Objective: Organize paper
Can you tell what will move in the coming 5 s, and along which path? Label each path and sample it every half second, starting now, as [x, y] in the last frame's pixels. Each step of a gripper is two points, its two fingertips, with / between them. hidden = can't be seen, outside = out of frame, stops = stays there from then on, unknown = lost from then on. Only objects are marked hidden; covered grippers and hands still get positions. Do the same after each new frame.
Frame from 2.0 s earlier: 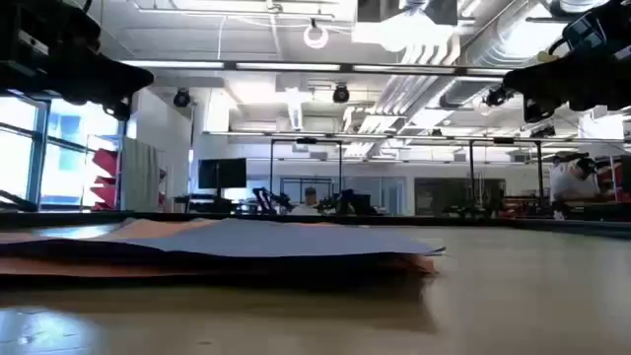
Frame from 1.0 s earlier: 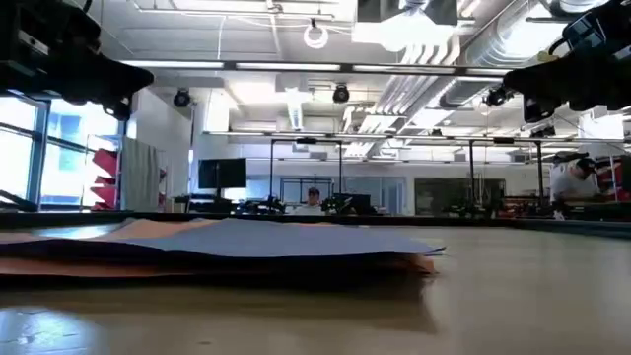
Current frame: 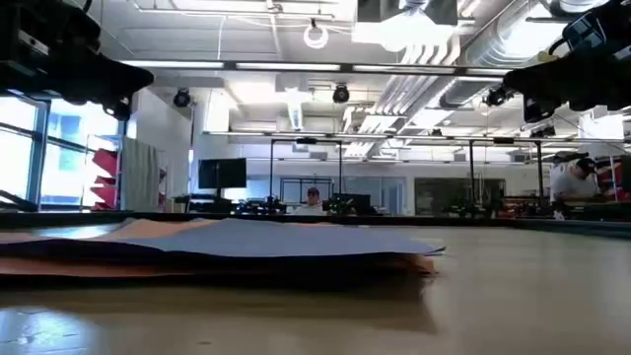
blue paper sheet: [258, 240] [258, 240] [258, 240] [258, 240] [258, 240] [258, 240] [258, 240] [249, 241] [245, 242] stops
left gripper: [154, 77]/[152, 80] [154, 77]/[152, 80] [156, 77]/[154, 81] [157, 78]/[155, 82] [163, 81]/[161, 85] [165, 87]/[163, 91] [166, 92]/[164, 96] [168, 93]/[166, 97] [169, 96]/[167, 100] stops
right gripper: [503, 79]/[505, 83] [502, 79]/[505, 83] [491, 66]/[497, 71] [479, 54]/[489, 60] [443, 70]/[456, 83] [394, 165]/[409, 190] [377, 201]/[397, 228] [373, 204]/[389, 230] [369, 204]/[387, 231] [367, 205]/[387, 232] [367, 213]/[385, 233]

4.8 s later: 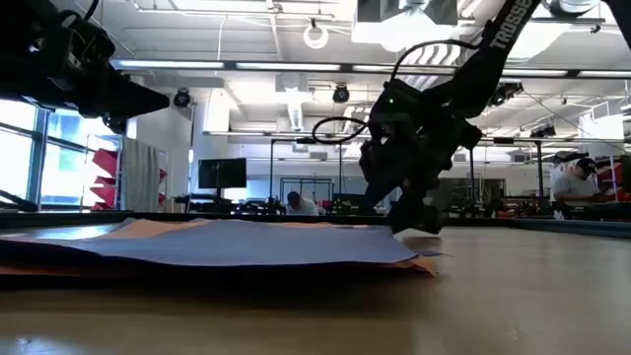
blue paper sheet: [243, 243] [243, 241] [272, 239] [355, 215] [420, 165] [426, 162] [425, 189] [424, 216] [431, 232] [452, 232] [469, 232]
left gripper: [170, 100]/[168, 104] [170, 100]/[168, 104] [170, 100]/[168, 104] [170, 100]/[168, 104] [171, 104]/[169, 107] [171, 112]/[169, 116] stops
right gripper: [365, 206]/[386, 233] [370, 222]/[384, 234] [382, 216]/[391, 218] [400, 163]/[408, 163] [408, 88]/[415, 88] [421, 88]/[427, 86] [458, 134]/[464, 133] [495, 181]/[500, 181] [528, 217]/[533, 217] [552, 233]/[558, 233] [575, 236]/[581, 236]

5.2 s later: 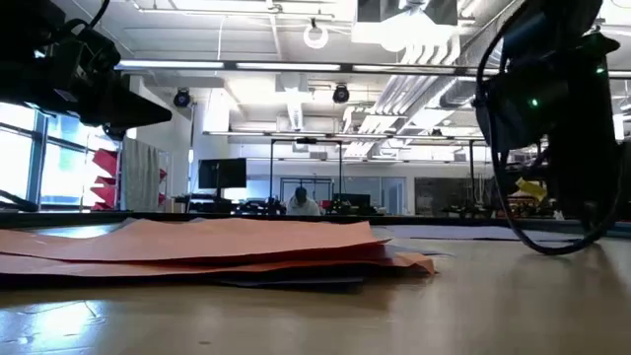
orange paper sheet: [192, 242] [192, 242] [192, 242] [192, 242] [192, 242] [192, 242] [192, 242] [195, 240] [203, 235] [222, 215] [220, 197]
left gripper: [172, 113]/[170, 117] [172, 113]/[170, 117] [172, 113]/[170, 117] [172, 113]/[170, 117] [172, 113]/[170, 117] [171, 114]/[169, 118] [169, 115]/[167, 119] [169, 118]/[167, 122] [169, 118]/[167, 122] [169, 118]/[167, 122] [167, 91]/[165, 95]
right gripper: [584, 236]/[590, 236] [571, 237]/[577, 237] [566, 239]/[572, 239] [545, 224]/[566, 227] [521, 205]/[558, 210] [481, 188]/[535, 201] [385, 178]/[447, 222] [339, 196]/[392, 259] [323, 189]/[345, 235] [305, 201]/[305, 216] [273, 177]/[269, 183]

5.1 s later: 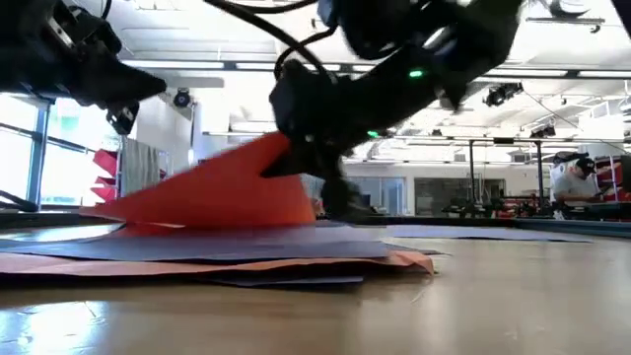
orange paper sheet: [219, 193] [183, 166] [143, 198] [137, 207] [133, 214] [133, 215] [132, 213] [118, 218] [95, 224] stops
left gripper: [167, 84]/[165, 88] [167, 68]/[165, 72] [169, 50]/[167, 54] [169, 52]/[167, 55] [169, 53]/[167, 57] [169, 54]/[167, 58] [171, 55]/[169, 59] [171, 55]/[169, 59] [171, 55]/[169, 59] [170, 70]/[168, 74] [169, 83]/[167, 87]
right gripper: [265, 170]/[261, 176] [238, 128]/[234, 133] [186, 181]/[182, 187] [191, 177]/[183, 197] [194, 173]/[187, 204] [197, 173]/[192, 202] [197, 162]/[191, 193] [185, 164]/[190, 191] [166, 187]/[189, 193] [227, 206]/[243, 211] [318, 217]/[353, 241]

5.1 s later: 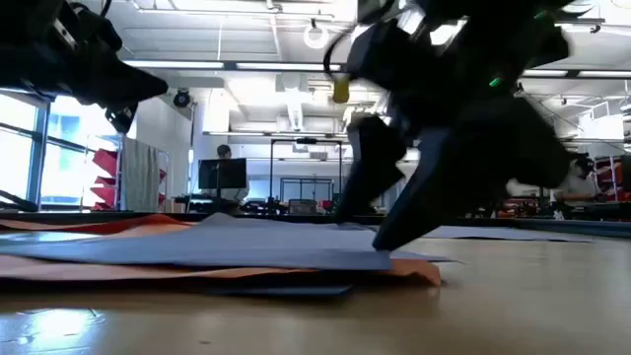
orange paper sheet: [91, 225] [90, 224] [89, 224] [87, 223] [86, 222] [83, 223] [76, 224] [73, 224] stops
blue paper sheet: [215, 246] [206, 244] [197, 242] [188, 232] [192, 223] [199, 212] [171, 220] [165, 223] [159, 227] [180, 214] [210, 202]
orange paper sheet: [205, 263] [195, 259] [185, 254] [183, 252] [183, 250] [177, 249] [151, 244] [140, 242] [130, 240] [132, 241] [136, 241]
dark blue paper sheet: [268, 280] [248, 275] [229, 270] [231, 270] [231, 270] [220, 269] [178, 262] [169, 258] [160, 254] [164, 255] [169, 256]
left gripper: [169, 86]/[167, 90] [170, 96]/[168, 100] [172, 106]/[170, 110] [172, 114]/[170, 117] [172, 116]/[170, 120] [172, 116]/[170, 120] [172, 117]/[170, 121] [172, 125]/[170, 129] [171, 133]/[169, 136] stops
right gripper: [337, 219]/[378, 248] [320, 197]/[366, 250] [303, 175]/[354, 252] [277, 166]/[305, 223] [258, 176]/[276, 210] [250, 177]/[253, 196] [230, 193]/[228, 210] [208, 204]/[208, 216] [186, 214]/[187, 222] [212, 194]/[216, 201] [258, 177]/[264, 183]

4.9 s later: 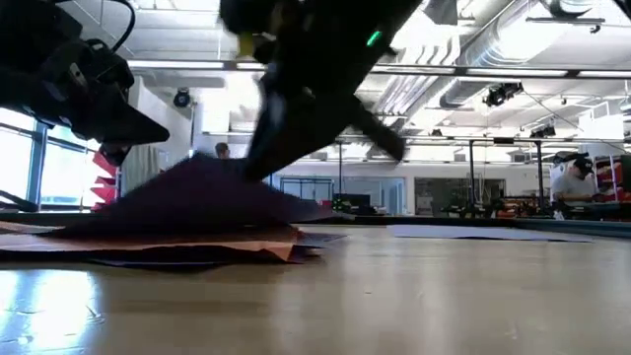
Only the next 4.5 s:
blue paper sheet: [202, 200] [240, 211] [266, 221] [242, 231] [233, 236] [291, 220] [348, 203] [373, 219] [380, 229] [383, 229]
left gripper: [170, 133]/[168, 137] [168, 138]/[167, 141] [167, 141]/[166, 145] [167, 142]/[165, 146] [167, 142]/[165, 146] [167, 141]/[165, 145] [168, 140]/[166, 144] [174, 116]/[172, 120] [179, 108]/[177, 112] [179, 111]/[177, 115]
right gripper: [244, 173]/[248, 178] [317, 192]/[325, 200] [367, 206]/[376, 219] [318, 196]/[329, 223] [291, 184]/[303, 220] [351, 165]/[361, 185] [412, 145]/[420, 151] [475, 170]/[507, 174] [418, 211]/[439, 213] [371, 228]/[376, 230]

